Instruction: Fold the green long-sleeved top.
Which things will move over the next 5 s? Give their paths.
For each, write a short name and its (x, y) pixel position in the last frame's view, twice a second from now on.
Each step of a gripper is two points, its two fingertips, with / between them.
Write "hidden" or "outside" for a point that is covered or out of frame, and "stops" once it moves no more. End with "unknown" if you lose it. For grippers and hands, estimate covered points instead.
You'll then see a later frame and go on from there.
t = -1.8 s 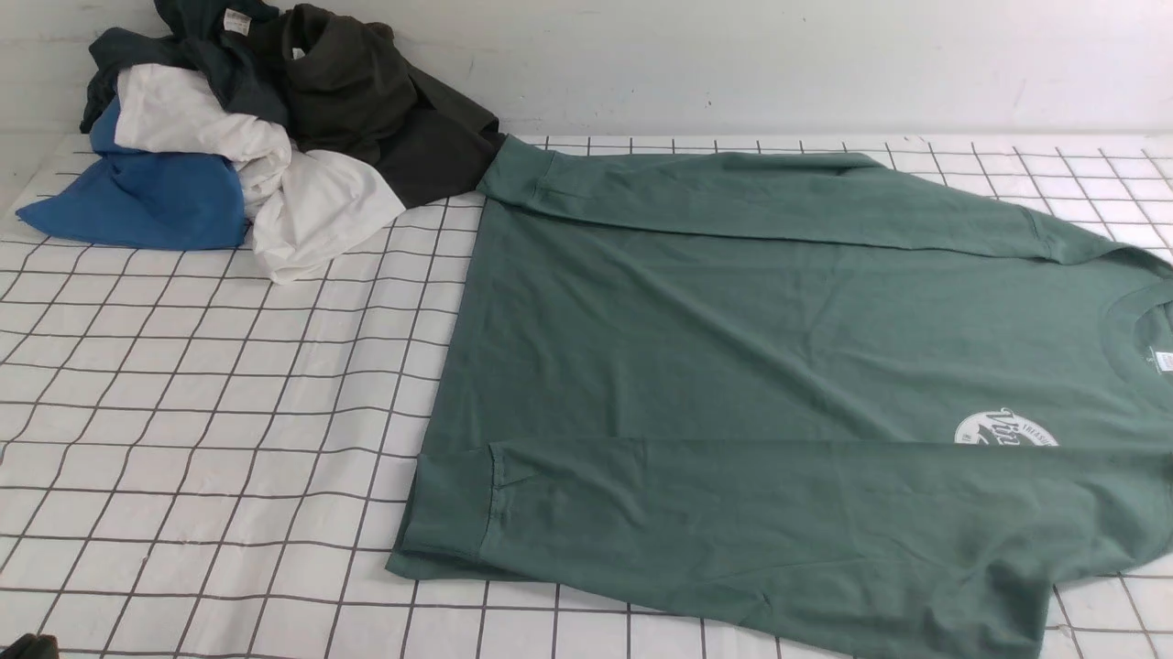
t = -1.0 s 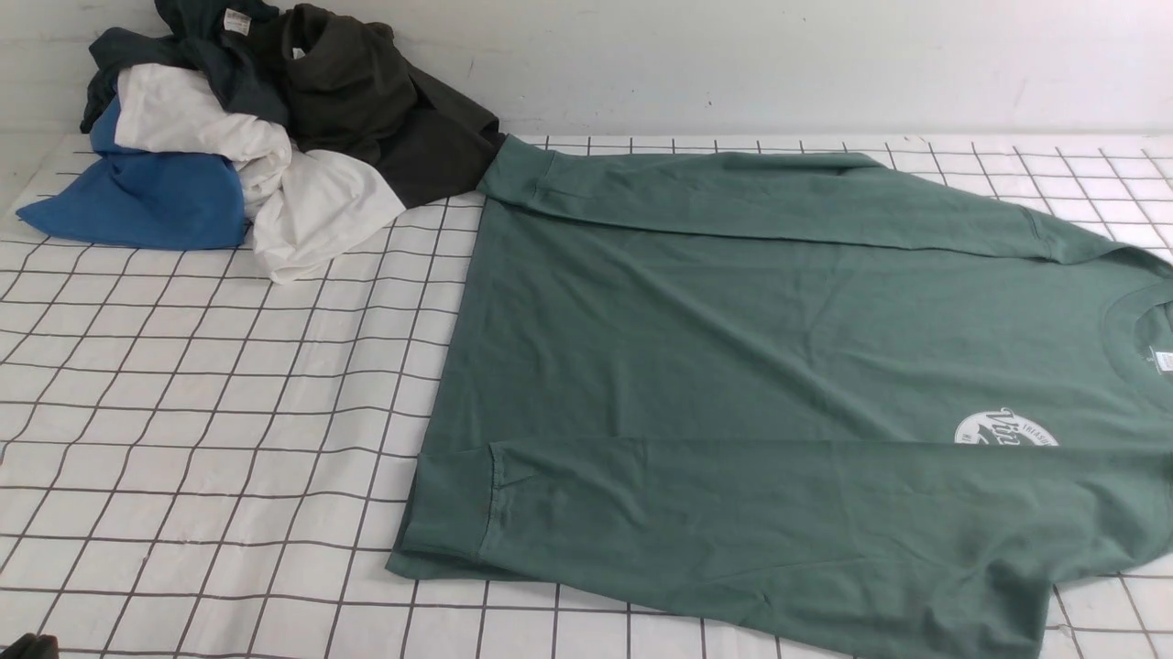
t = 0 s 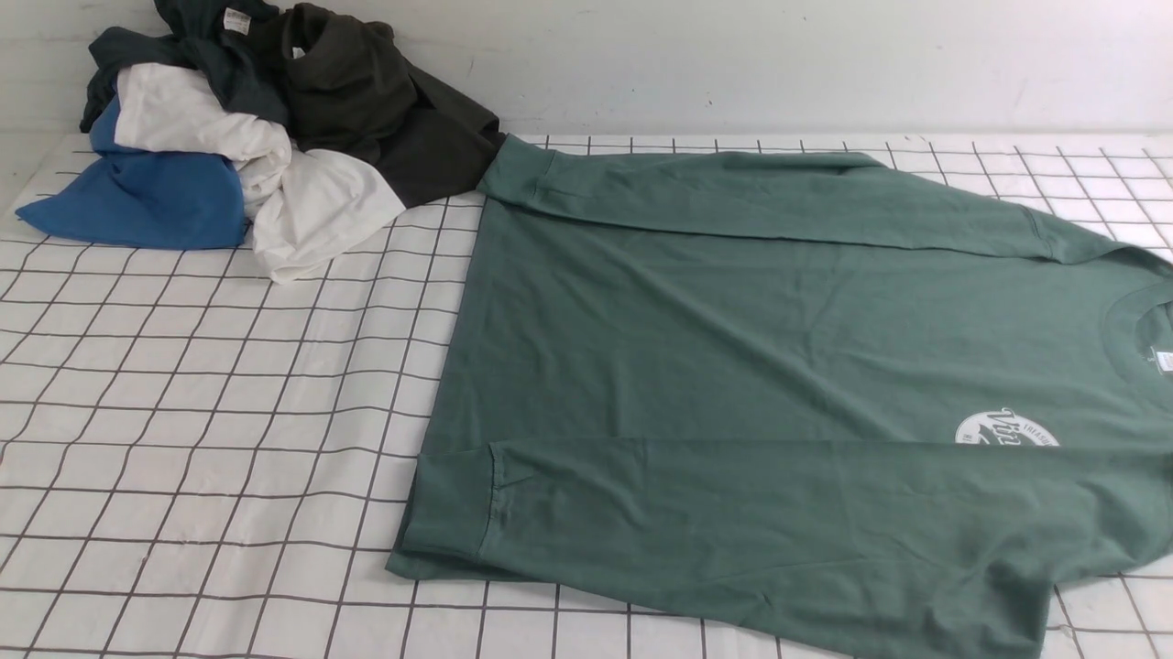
robot's left gripper: outside outside (404, 454)/(422, 457) (412, 467)/(455, 478) (458, 468)/(459, 469) (491, 179)/(492, 180) (506, 208)/(525, 216) (489, 177)/(537, 183) (444, 161)/(487, 152) (475, 185)/(517, 181) (486, 183)/(506, 182)
robot's right gripper: outside outside (1058, 548)/(1059, 547) (1017, 475)/(1018, 475) (1013, 471)/(1015, 471) (1014, 463)/(1015, 463) (1013, 461)/(1014, 460) (945, 458)/(946, 458) (889, 547)/(890, 546) (953, 585)/(954, 584) (899, 503)/(900, 503)

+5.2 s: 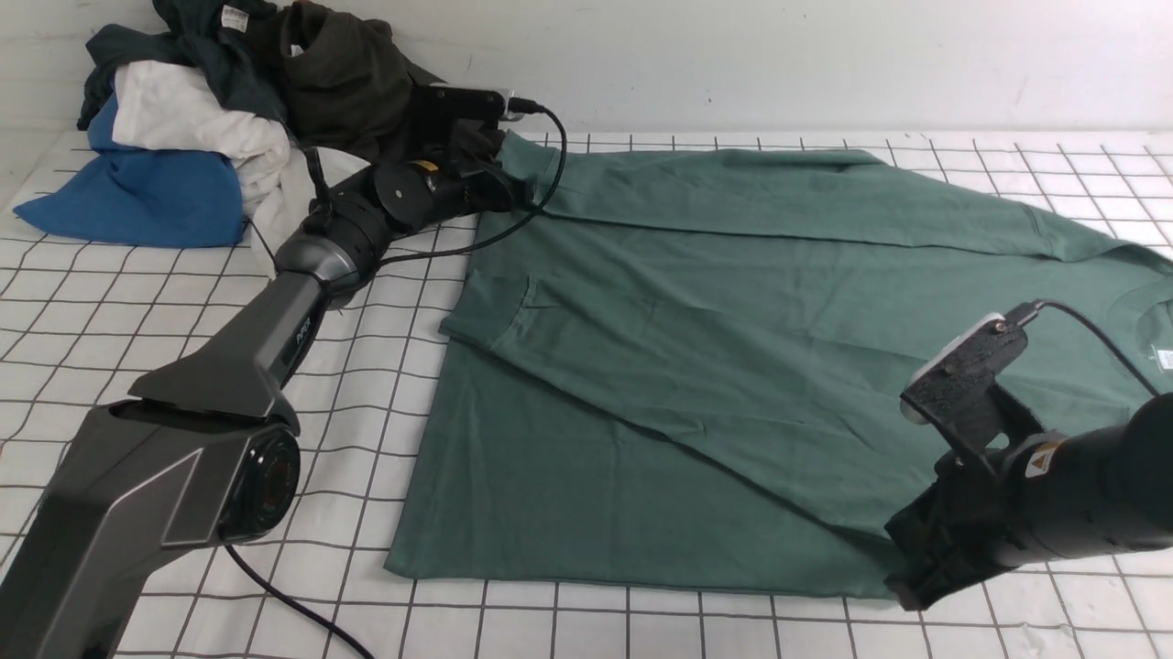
green long-sleeved top: (786, 375) (784, 372) (786, 381) (786, 383) (786, 386) (786, 386) (786, 386) (788, 373) (790, 372) (785, 340) (780, 290)
robot's left gripper: (507, 168)/(508, 168) (537, 133)/(538, 134) (509, 278)/(510, 278) (515, 261)/(516, 262) (448, 293)/(478, 309) (395, 529)/(418, 580) (384, 561)/(385, 568) (349, 486)/(350, 487) (357, 459)/(358, 461) (358, 461)/(359, 462) (379, 170)/(381, 171)
robot's right gripper: (901, 530)/(902, 530) (930, 491)/(931, 490) (1008, 451)/(1009, 450) (1060, 457)/(1061, 456) (1044, 417)/(1045, 416) (1027, 459)/(1028, 458) (1018, 463)/(1019, 462) (1126, 544)/(1148, 506) (1105, 552)/(1128, 508) (1148, 461)/(1149, 459) (1110, 252)/(1111, 250)

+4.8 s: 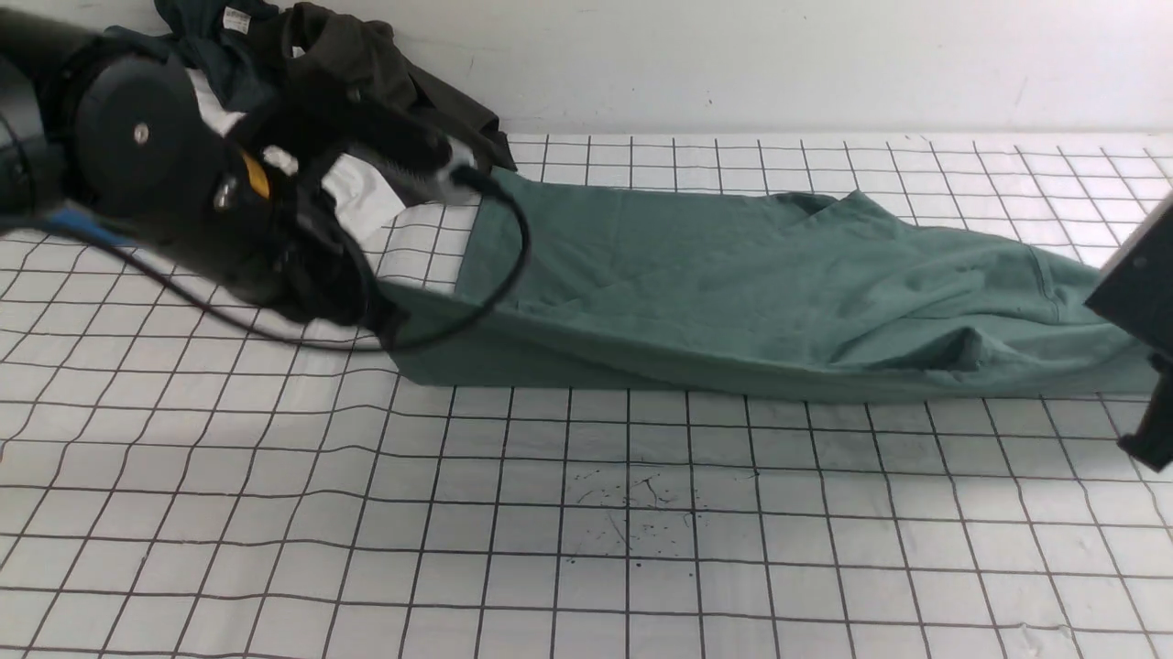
green long-sleeved top: (777, 297) (784, 280) (784, 283) (784, 280) (784, 278) (784, 277) (781, 265) (784, 273) stops
robot's left gripper: (348, 292)/(349, 293) (450, 152)/(454, 153) (406, 144)/(450, 151) (466, 207)/(468, 207) (439, 209)/(485, 221) (476, 208)/(482, 209) (482, 138)/(483, 138) (420, 180)/(464, 187) (468, 251)/(470, 252) (355, 57)/(355, 57) (193, 171)/(193, 171)
robot's right gripper: outside (1014, 214)/(1017, 210) (1009, 197)/(1029, 190) (804, 231)/(804, 231) (824, 183)/(824, 183) (791, 259)/(791, 259) (818, 270)/(818, 270) (1002, 234)/(1002, 234) outside outside (1151, 354)/outside

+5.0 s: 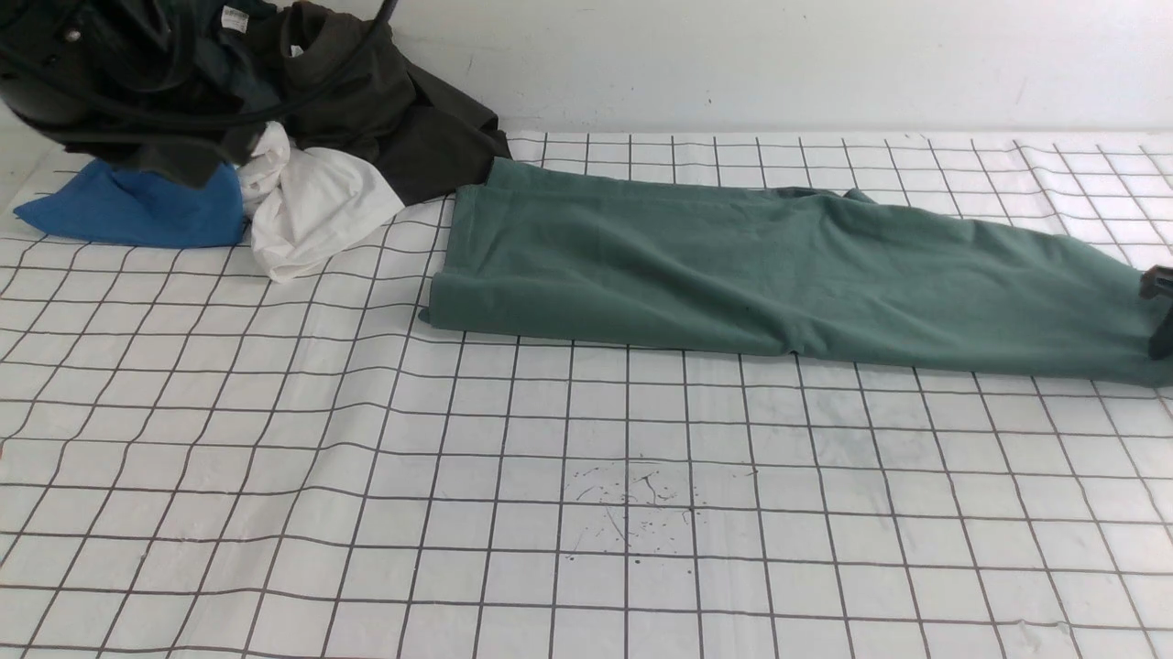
green long-sleeved top: (784, 275) (849, 273) (786, 275) (737, 276) stops
robot's left gripper: (193, 171)/(193, 171) (70, 492)/(70, 492) (162, 531)/(162, 531) (169, 548)/(169, 548) (180, 547)/(180, 547) (32, 420)/(32, 420) outside outside stops
robot's right gripper: (1151, 354)/outside outside (706, 143)/(710, 142) (578, 196)/(607, 188) (637, 218)/(654, 210) outside (1088, 270)/(1088, 270) (1138, 532)/(1138, 532) (1154, 650)/(1154, 650) outside outside

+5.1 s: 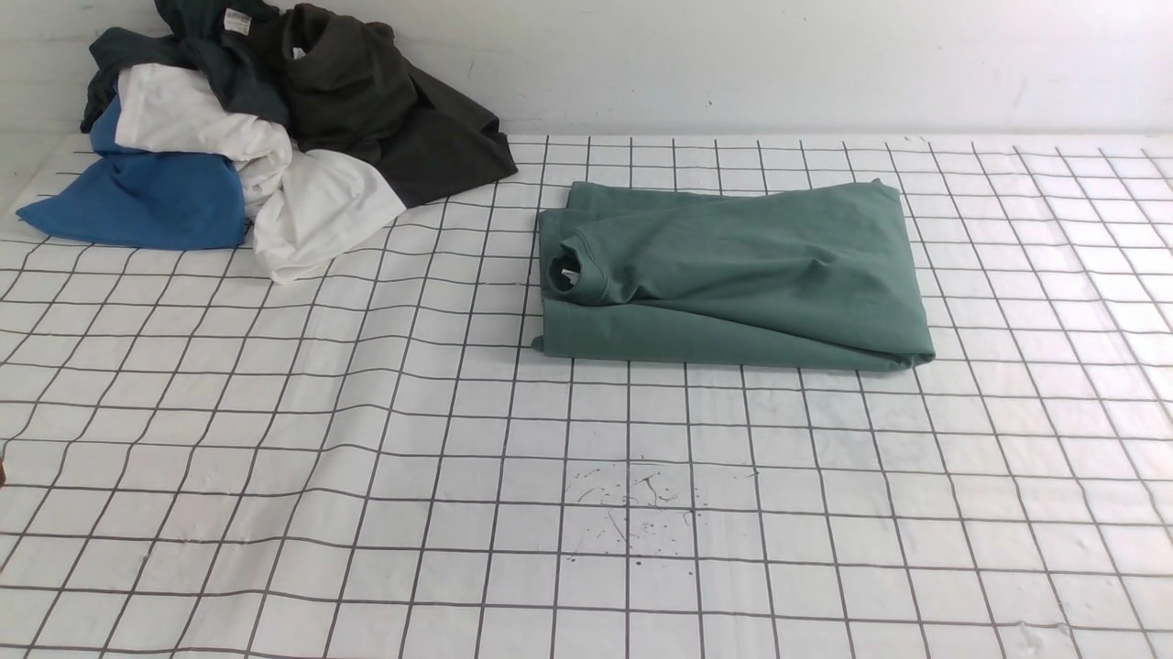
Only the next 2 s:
robot's left gripper: outside (36, 604)/(36, 604) outside stops

